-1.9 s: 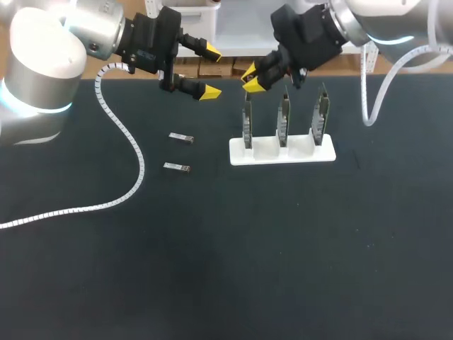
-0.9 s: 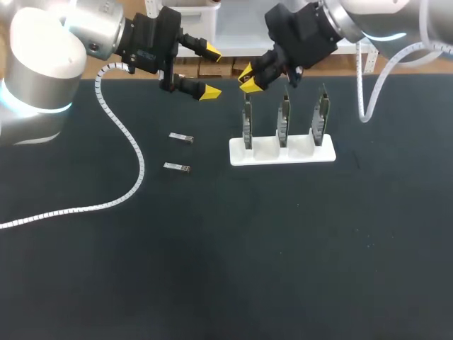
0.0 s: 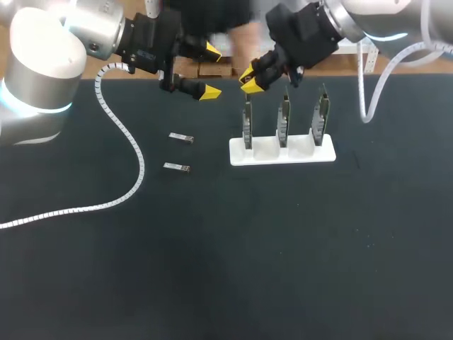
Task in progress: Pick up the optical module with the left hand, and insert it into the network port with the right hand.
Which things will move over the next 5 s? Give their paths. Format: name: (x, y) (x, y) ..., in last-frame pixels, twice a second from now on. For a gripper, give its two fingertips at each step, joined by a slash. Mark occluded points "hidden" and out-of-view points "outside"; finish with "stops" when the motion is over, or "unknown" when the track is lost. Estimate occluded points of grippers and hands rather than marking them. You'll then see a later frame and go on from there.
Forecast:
small silver optical module: (248, 90) (247, 92) (247, 94) (246, 97) (245, 98) (245, 99) (245, 101) stops
robot's right gripper: (244, 87)/(243, 82) (244, 89)/(243, 84) (244, 91)/(243, 86) (246, 97)/(245, 92) (242, 96)/(240, 85) (243, 98)/(239, 65) (244, 83)/(242, 69) (243, 76)/(243, 76) (242, 88)/(242, 88) stops

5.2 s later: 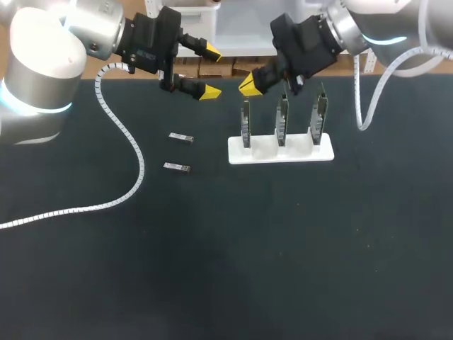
robot's right gripper: (242, 90)/(242, 90) (243, 91)/(243, 90) (244, 92)/(244, 92) (244, 91)/(244, 91) (253, 79)/(252, 75) (277, 84)/(272, 55) (293, 87)/(286, 52) (309, 86)/(299, 54) (313, 97)/(306, 65) (318, 98)/(312, 67) (321, 106)/(311, 75)

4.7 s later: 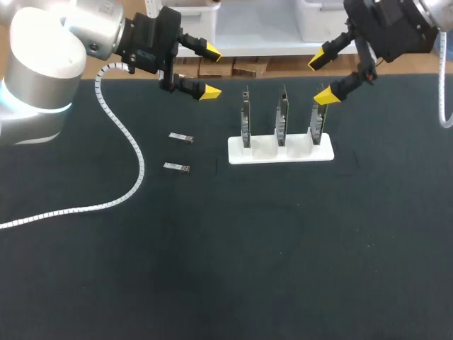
robot's left gripper: (219, 58)/(218, 92) (219, 58)/(218, 92) (219, 58)/(218, 92) (218, 54)/(214, 90) (175, 84)/(164, 114) (173, 85)/(162, 115) (177, 92)/(162, 122) (156, 122)/(147, 151) (156, 138)/(146, 169) (169, 144)/(159, 174) (177, 150)/(167, 179)

